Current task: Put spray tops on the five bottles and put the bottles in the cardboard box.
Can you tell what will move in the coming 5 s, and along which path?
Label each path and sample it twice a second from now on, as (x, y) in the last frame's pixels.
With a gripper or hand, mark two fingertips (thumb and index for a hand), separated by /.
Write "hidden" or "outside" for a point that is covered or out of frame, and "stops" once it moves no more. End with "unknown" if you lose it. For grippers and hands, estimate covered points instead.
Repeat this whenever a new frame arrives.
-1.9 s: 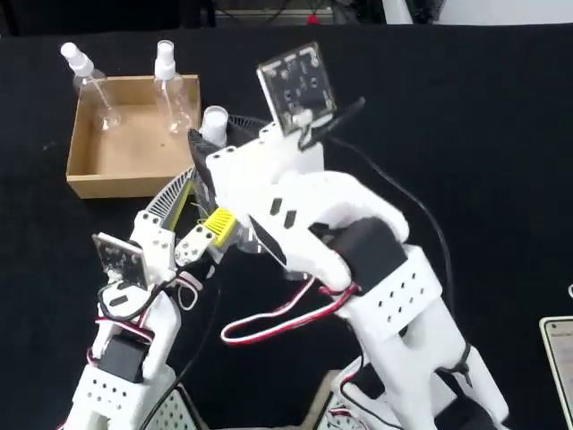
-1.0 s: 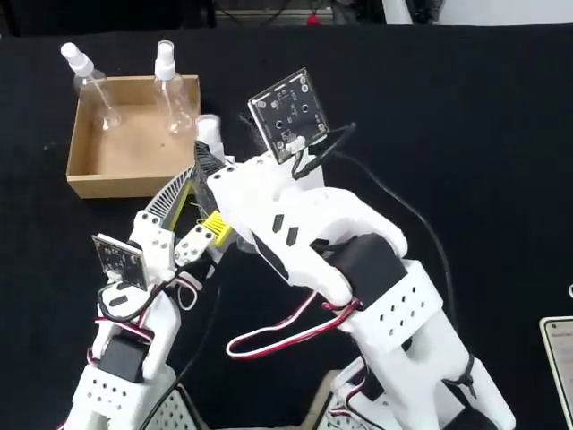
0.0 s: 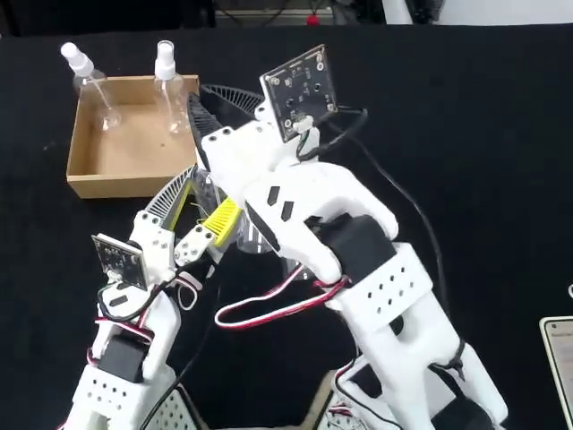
clear plastic bottle: (213, 189) (212, 193) (210, 196) (196, 192) (139, 173) (131, 148) (127, 127) (133, 116) (128, 117) (124, 116) (121, 110)
white spray top: (208, 138) (207, 142) (206, 146) (184, 142) (98, 129) (93, 101) (98, 76) (115, 66) (111, 70) (106, 70) (103, 63)
left gripper: (197, 164)/(245, 182) (193, 168)/(241, 185) (190, 170)/(239, 186) (173, 162)/(222, 167) (96, 152)/(149, 144) (87, 127)/(143, 118) (90, 103)/(143, 94) (106, 91)/(154, 84) (103, 94)/(147, 86) (98, 94)/(141, 85) (96, 86)/(139, 78)
right gripper: (191, 93)/(201, 86) (181, 127)/(191, 119) (176, 146)/(185, 138) (306, 146)/(318, 138) (288, 197)/(296, 191) (297, 199)/(306, 194) (303, 200)/(312, 195) stops

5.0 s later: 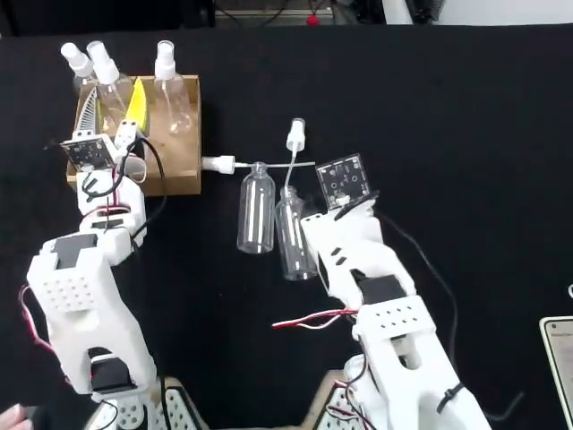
white spray top: (103, 63) (105, 64) (107, 66) (108, 67) (109, 67) (114, 67) stops
hand on the left: (20, 407)/(30, 423) (26, 404)/(35, 419) (32, 401)/(41, 416) (38, 399)/(47, 413) (42, 400)/(51, 412) (40, 401)/(50, 414) (41, 401)/(50, 414) (41, 401)/(50, 415) (43, 402)/(51, 415) (41, 404)/(49, 416) (49, 408)/(56, 419)

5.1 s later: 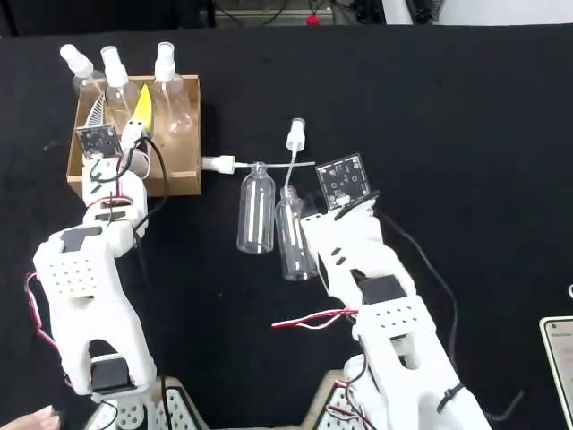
clear plastic bottle: (128, 113) (130, 116) (125, 127) (123, 130) (122, 129) (119, 125) (120, 126) (123, 131) stops
white spray top: (115, 67) (121, 72) (115, 87) (110, 91) (109, 89) (102, 84) (103, 86) (110, 93) stops
left gripper: (105, 91)/(146, 84) (107, 92)/(158, 85) (105, 93)/(148, 85) (100, 96)/(144, 88) (100, 95)/(143, 87) (97, 93)/(139, 86) (98, 95)/(140, 89) (98, 95)/(156, 95) (93, 96)/(150, 95) (89, 103)/(142, 98) (86, 115)/(133, 105)
hand on the left: (51, 408)/(58, 419) (49, 411)/(56, 423) (36, 412)/(43, 424) (32, 410)/(40, 424) (30, 407)/(39, 420) (28, 410)/(34, 423) (32, 414)/(39, 426) (18, 417)/(22, 428) outside outside outside

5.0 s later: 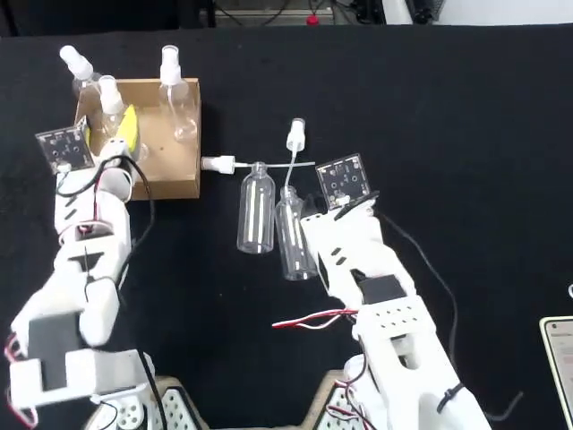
left gripper: (86, 115)/(133, 105) (58, 129)/(66, 125) (64, 159)/(76, 156) (85, 170)/(95, 168) (97, 164)/(107, 163) (111, 160)/(121, 159) (113, 162)/(123, 161) (115, 163)/(125, 162) (105, 161)/(115, 160) (98, 156)/(108, 155) (98, 148)/(108, 148)

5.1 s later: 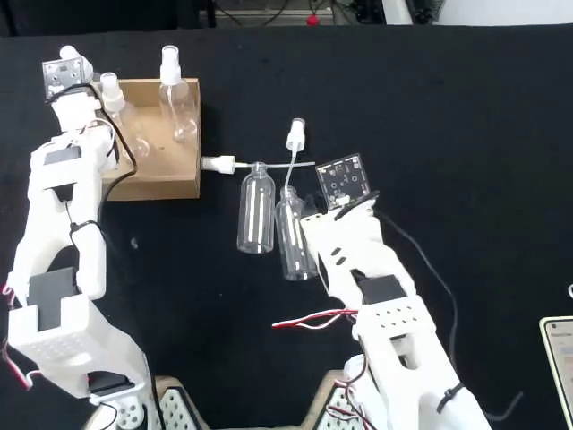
clear plastic bottle: (127, 131) (129, 129) (131, 127) (132, 126) (134, 125) (137, 122) stops
white spray top: (112, 92) (114, 91) (116, 89) (117, 88) (120, 86) (124, 82) stops
left gripper: (98, 147)/(108, 146) (107, 146)/(117, 145) (111, 146)/(121, 146) (113, 148)/(123, 147) (117, 149)/(127, 148) (123, 146)/(133, 146) (123, 147)/(133, 147) (111, 148)/(121, 147) (62, 169)/(72, 167) (101, 187)/(119, 187) (211, 192)/(242, 198)
right gripper: (304, 200)/(312, 194) (304, 200)/(312, 194) (304, 200)/(312, 194) (304, 200)/(312, 194) (304, 200)/(312, 194) (304, 200)/(312, 194) (304, 200)/(312, 194) (304, 200)/(312, 194) (304, 200)/(312, 194) (319, 196)/(328, 192) (344, 190)/(353, 188)

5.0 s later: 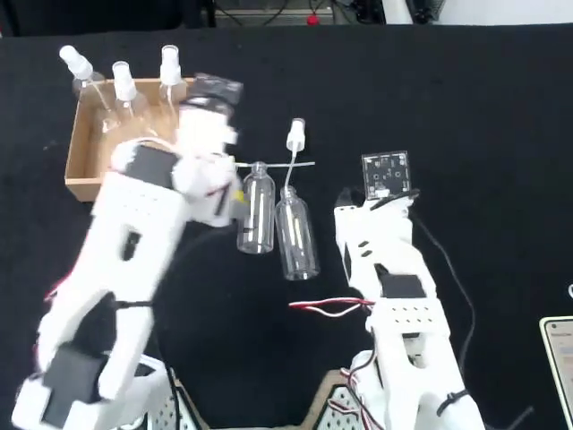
clear plastic bottle: (257, 210) (257, 210) (257, 210) (249, 221) (214, 248) (173, 267) (160, 266) stops
left gripper: (211, 192)/(242, 198) (228, 193)/(263, 197) (238, 197)/(277, 204) (231, 211)/(270, 225) (198, 239)/(235, 253) (157, 263)/(196, 275) (143, 266)/(185, 274) stops
right gripper: (344, 190)/(353, 188) (344, 190)/(353, 188) (344, 190)/(353, 188) (344, 190)/(353, 188) (344, 191)/(353, 190) (314, 205)/(323, 201) (290, 188)/(299, 184) (318, 143)/(330, 142) (313, 152)/(326, 153) (302, 158)/(316, 157) (297, 159)/(312, 157)

